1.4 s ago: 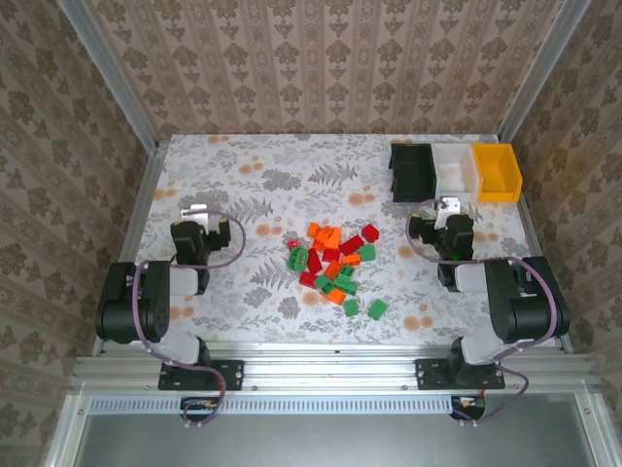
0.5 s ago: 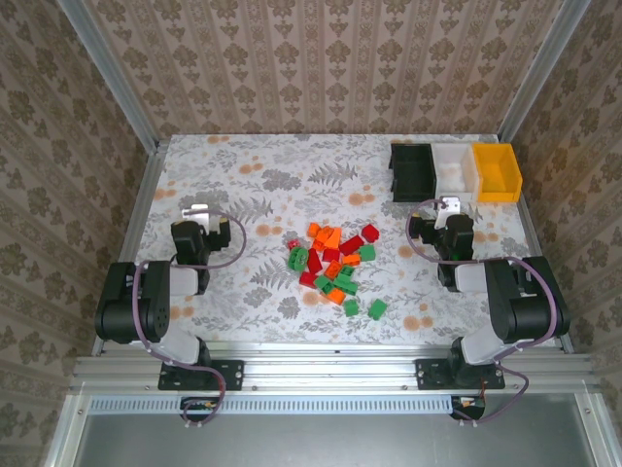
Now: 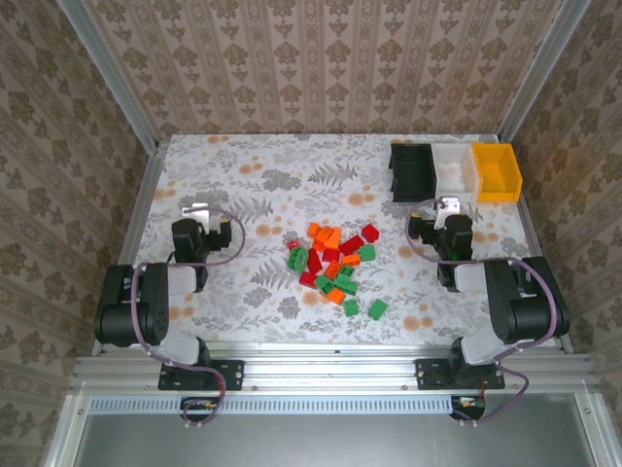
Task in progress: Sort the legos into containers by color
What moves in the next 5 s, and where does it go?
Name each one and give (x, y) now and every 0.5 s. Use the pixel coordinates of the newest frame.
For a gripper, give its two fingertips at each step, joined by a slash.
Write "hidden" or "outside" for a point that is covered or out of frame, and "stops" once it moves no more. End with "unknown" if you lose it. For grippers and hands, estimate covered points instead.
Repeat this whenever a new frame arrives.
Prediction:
joined black, white and yellow bins: (455, 172) (455, 172) (455, 172) (455, 172) (417, 180) (380, 188) (351, 193) (345, 194) stops
small orange brick: (313, 230) (313, 230) (313, 230) (313, 230) (313, 230) (313, 230) (298, 234) stops
robot's left gripper: (188, 221)/(222, 221) (166, 174)/(203, 165) (204, 230)/(225, 211) (239, 224)/(262, 215) (241, 228)/(265, 219) (241, 230)/(264, 221) (237, 237)/(262, 228) (261, 255)/(285, 249) (267, 269)/(294, 266) stops
robot's right gripper: (415, 214)/(448, 214) (411, 161)/(450, 161) (437, 165)/(458, 175) (390, 169)/(410, 175) (369, 174)/(389, 177) (301, 203)/(323, 203) (264, 191)/(286, 192) (336, 227)/(361, 227) (374, 286)/(399, 293) (373, 302)/(395, 311) (381, 307)/(390, 311)

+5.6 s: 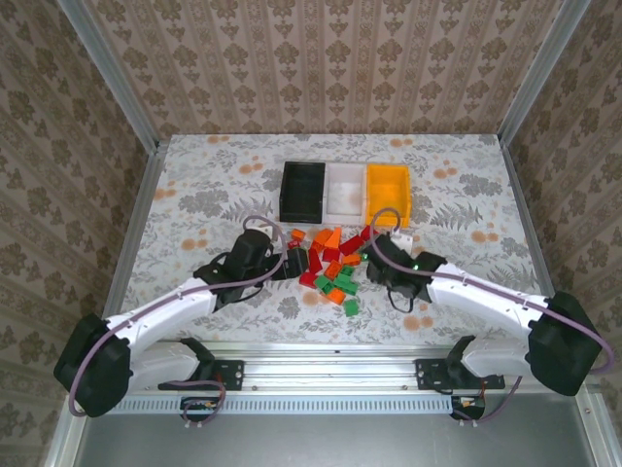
green brick: (324, 284) (324, 284) (324, 284) (324, 284) hidden hidden hidden hidden hidden hidden (387, 188)
wide orange brick: (333, 295) (333, 295) (333, 295) (333, 295) (335, 296) (340, 300) (344, 304) stops
green square brick: (351, 307) (351, 307) (351, 307) (351, 307) (353, 308) (358, 311) (363, 314) stops
robot's left gripper: (276, 262)/(304, 258) (270, 259)/(298, 255) (257, 260)/(285, 254) (257, 264)/(286, 258) (253, 271)/(281, 262) (256, 272)/(283, 262) (257, 275)/(283, 265) (257, 277)/(284, 268) (273, 269)/(301, 263) (279, 260)/(307, 258) (281, 260)/(306, 259)
robot's right gripper: (376, 267)/(387, 270) (377, 190)/(386, 193) (373, 179)/(390, 183) (331, 234)/(352, 229) (314, 285)/(332, 272) (316, 288)/(329, 276) (317, 298)/(333, 285) (320, 299)/(330, 291) (334, 247)/(344, 242) (373, 188)/(388, 188) (361, 203)/(377, 201)

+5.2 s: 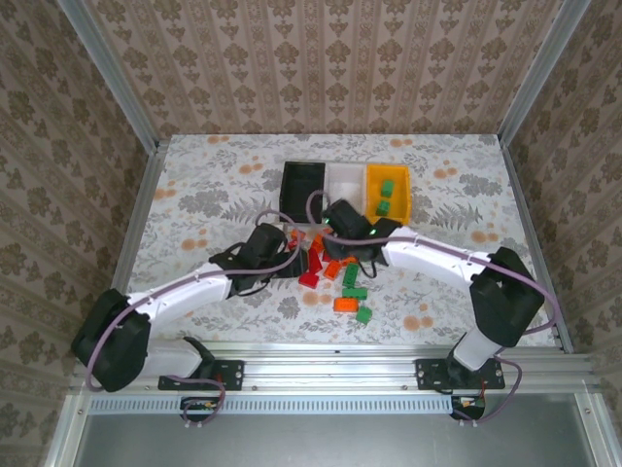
red brick: (308, 279) hidden hidden hidden hidden (336, 200) stops
robot's left gripper: (279, 261)/(302, 260) (250, 271)/(274, 262) (251, 272)/(276, 263) (252, 272)/(276, 263) (259, 275)/(283, 266) (264, 279)/(288, 272) (268, 277)/(293, 271) (277, 276)/(301, 272) stops
robot's right gripper: (332, 243)/(345, 238) (307, 289)/(322, 276) (305, 286)/(317, 273) (312, 285)/(320, 278) (329, 203)/(338, 200) (331, 192)/(347, 188) (350, 225)/(370, 221) (363, 251)/(381, 248) (357, 249)/(376, 245) (361, 248)/(371, 246) (375, 211)/(386, 211)

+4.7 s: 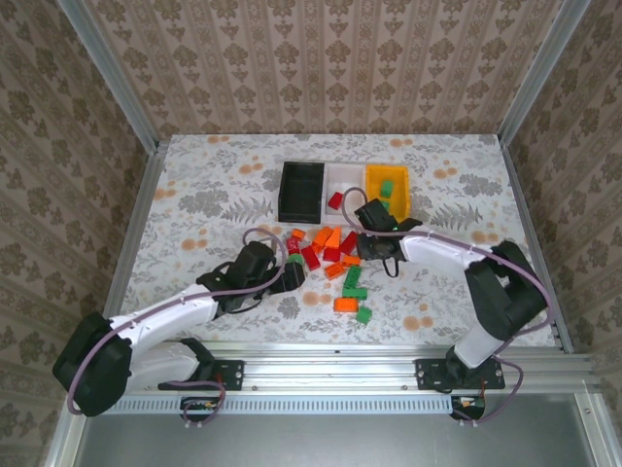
long red brick: (310, 257) (310, 257) (310, 257) (310, 257) (310, 257) (310, 257) hidden hidden hidden hidden (356, 203)
robot's left gripper: (274, 278)/(299, 273) (282, 276)/(307, 271) (286, 273)/(311, 268) (279, 269)/(305, 264) (260, 271)/(286, 264) (258, 279)/(283, 271) (248, 275)/(272, 266) (248, 278)/(272, 268) (248, 278)/(272, 269) (256, 283)/(281, 274) (264, 279)/(289, 272)
robot's right gripper: (365, 248)/(375, 246) (382, 185)/(392, 186) (372, 180)/(389, 180) (351, 231)/(368, 228) (342, 267)/(357, 261) (335, 252)/(348, 248) (307, 261)/(318, 256) (307, 263)/(318, 258) (308, 263)/(316, 258) (338, 193)/(347, 191) (333, 194)/(350, 190)

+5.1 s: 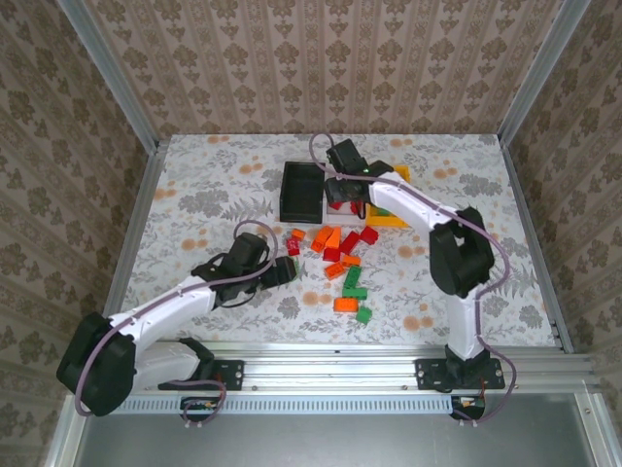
orange brick: (334, 270) hidden hidden hidden hidden hidden hidden hidden hidden hidden (302, 198)
robot's right gripper: (333, 192)/(350, 188) (326, 266)/(344, 258) (328, 280)/(349, 270) (323, 275)/(342, 265) (324, 268)/(343, 255) (319, 273)/(337, 260) (319, 278)/(334, 267) (320, 267)/(333, 258) (304, 195)/(318, 188) (295, 192)/(311, 184) (309, 200)/(327, 191)

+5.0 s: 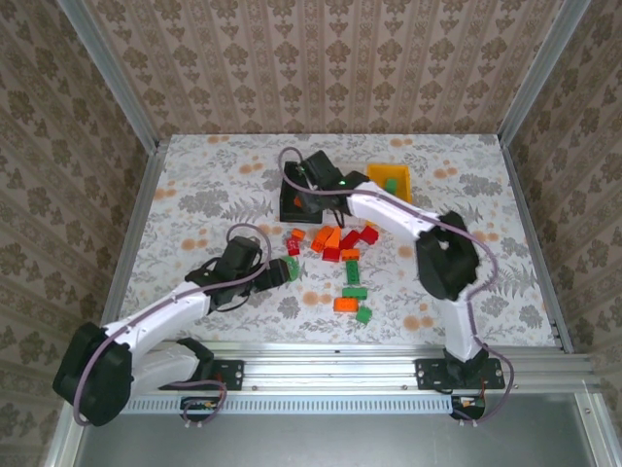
long green brick: (352, 271) (352, 271) hidden hidden hidden hidden (395, 202) stops
robot's left gripper: (258, 280)/(284, 272) (272, 275)/(298, 269) (275, 273)/(301, 268) (275, 271)/(301, 266) (274, 268)/(300, 262) (274, 271)/(300, 265) (267, 267)/(293, 260) (263, 274)/(288, 266) (261, 273)/(287, 265) (260, 273)/(286, 265) (249, 270)/(276, 258)
robot's right gripper: (307, 200)/(326, 191) (344, 263)/(367, 257) (349, 277)/(359, 274) (371, 232)/(382, 231) (383, 190)/(399, 190) (352, 214)/(372, 211) (344, 260)/(370, 254) (338, 250)/(362, 247) (345, 256)/(363, 254) (339, 245)/(355, 242) (295, 200)/(310, 195)

